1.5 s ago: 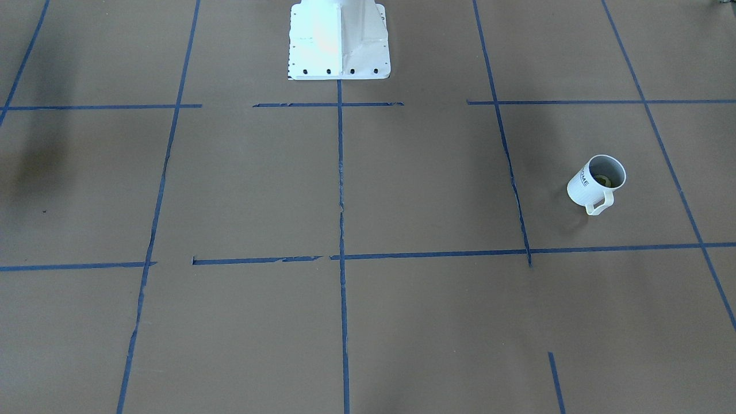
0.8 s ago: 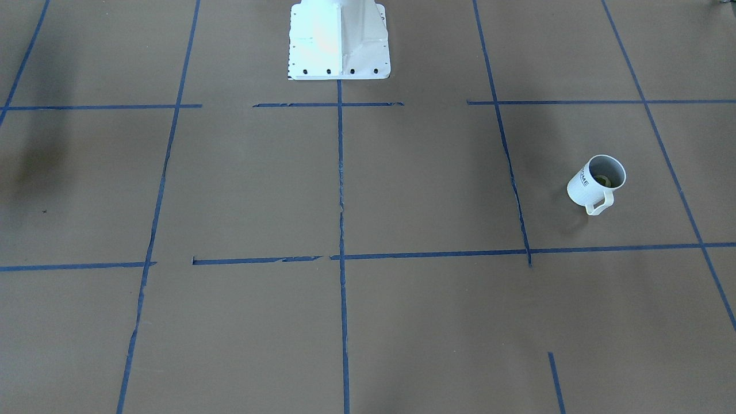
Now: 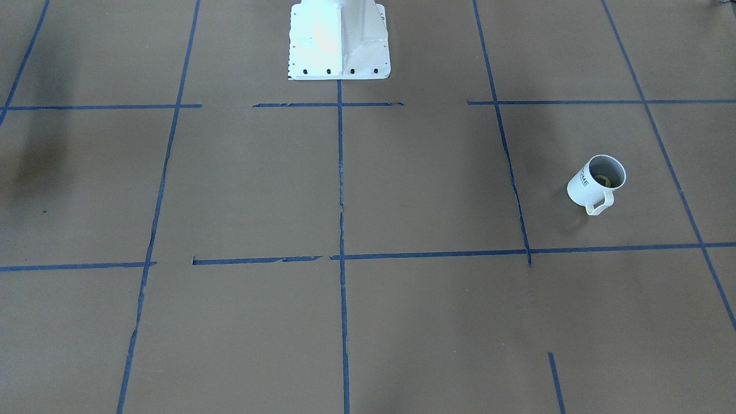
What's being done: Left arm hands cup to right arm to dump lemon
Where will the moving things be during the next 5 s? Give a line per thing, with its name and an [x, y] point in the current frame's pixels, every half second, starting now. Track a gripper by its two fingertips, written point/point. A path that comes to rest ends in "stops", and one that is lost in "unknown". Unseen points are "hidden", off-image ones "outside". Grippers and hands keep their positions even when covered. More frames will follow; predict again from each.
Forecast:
white mug: [596, 184] [596, 184] [596, 184] [596, 184] [596, 184] [565, 178] [492, 174] [405, 171] [329, 167] [298, 159] [267, 150]
yellow-green lemon: [601, 182] [601, 182] [601, 182] [601, 182] [601, 182] hidden hidden hidden [330, 165] [299, 155] [268, 145]
robot's left gripper: outside [734, 139]/[692, 135] [674, 153]/[633, 153] [648, 164]/[610, 166] [632, 179]/[602, 179] [583, 171]/[581, 171] [500, 172]/[498, 172] [402, 159]/[401, 160] [330, 162]/[328, 163] [285, 150]/[283, 151] [266, 132]/[264, 133]
robot's right gripper: outside outside outside outside outside outside [4, 146]/outside [87, 161]/[35, 182] [181, 147]/[134, 171] [253, 115]/[209, 135] [269, 109]/[225, 127]

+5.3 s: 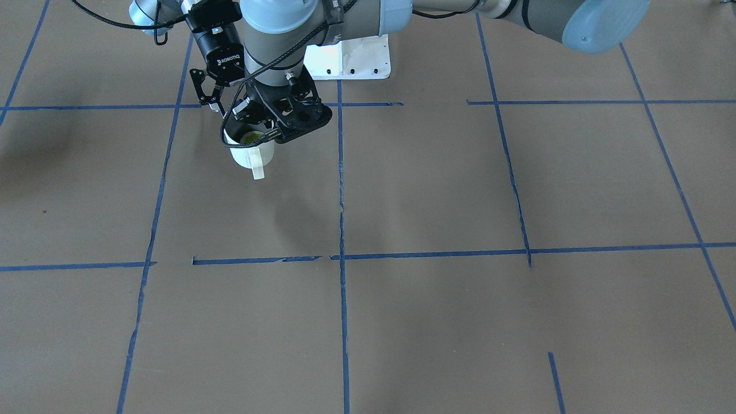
white mug: [250, 145] [247, 140] [245, 135] [243, 129] [240, 124] [236, 119] [205, 121] [163, 126] [92, 135] [22, 143] hidden
yellow-green lemon: [250, 139] [247, 133] [245, 128] [243, 123] [240, 120] [236, 116] [207, 120] [169, 127] hidden hidden hidden
robot's left gripper: [264, 129]/[262, 130] [262, 126]/[259, 127] [258, 120]/[256, 121] [257, 116]/[255, 117] [252, 104]/[250, 105] [249, 96]/[245, 97] [267, 74]/[227, 85] [301, 95]/[255, 110] [310, 102]/[264, 118] stops
robot's right gripper: [266, 115]/[221, 130] [263, 118]/[217, 133] [263, 118]/[217, 133] [261, 120]/[214, 134] [260, 121]/[212, 135] [255, 128]/[213, 139] [247, 135]/[204, 144] [182, 145]/[138, 154] [65, 150]/[22, 162] outside outside

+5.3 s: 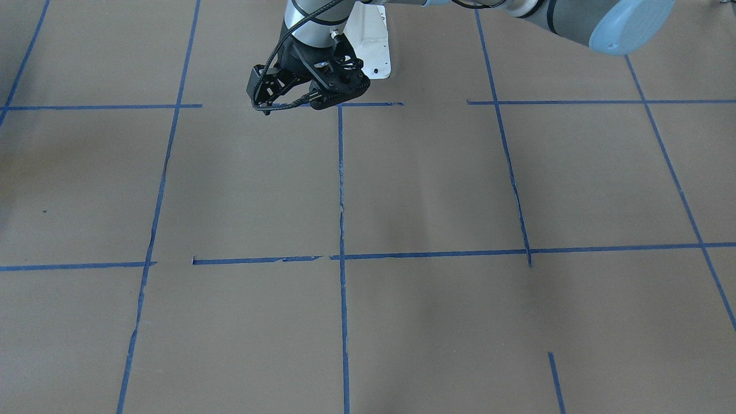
white mug: hidden hidden hidden hidden hidden hidden hidden hidden [74, 191] [160, 179] [246, 150]
robot's left gripper: [307, 102]/[261, 117] [306, 100]/[259, 116] [302, 99]/[255, 113] [303, 100]/[256, 115] [305, 102]/[258, 117] [306, 103]/[260, 118] [311, 107]/[264, 122] [321, 118]/[270, 130] [323, 129]/[267, 138] [327, 140]/[271, 149] [337, 134]/[282, 145]
robot's right gripper: outside outside outside outside outside outside outside outside [106, 217]/[79, 226] [230, 191]/[182, 196] [288, 166]/[240, 165]

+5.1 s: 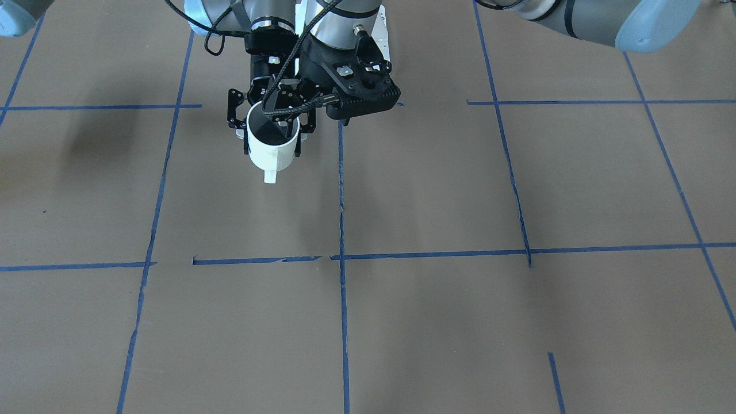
white mug: [271, 140] [277, 135] [282, 129] [284, 124] [286, 119] [290, 112] [340, 116] [447, 134] [555, 152] [574, 159] [587, 166]
robot's left gripper: [340, 130]/[286, 142] [337, 105]/[286, 114] [331, 102]/[281, 109] [324, 107]/[288, 112] [307, 110]/[305, 110] [310, 104]/[308, 104] [343, 100]/[340, 101] [456, 111]/[454, 111] [574, 140]/[572, 140] [623, 164]/[621, 165] [642, 160]/[629, 161]
robot's right gripper: [291, 163]/[243, 161] [296, 158]/[248, 156] [302, 150]/[255, 149] [305, 145]/[258, 144] [305, 140]/[257, 139] [307, 141]/[257, 140] [302, 158]/[255, 157] [257, 181]/[207, 183] [201, 184]/[148, 187] [145, 171]/[89, 175] [91, 160]/[34, 162]

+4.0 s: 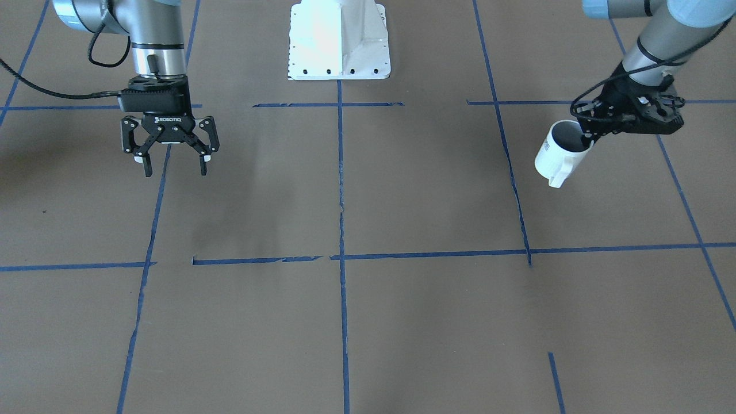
white mug: [562, 153] [575, 160] [588, 166] [601, 173] stops
robot's left gripper: [580, 142]/[578, 142] [623, 164]/[622, 165] [646, 160]/[631, 162] [725, 156]/[685, 157] outside/[731, 134] outside outside outside outside outside outside
robot's right gripper: [197, 184]/[144, 186] [142, 170]/[86, 174] [85, 159]/[28, 160] outside outside outside outside outside outside outside outside

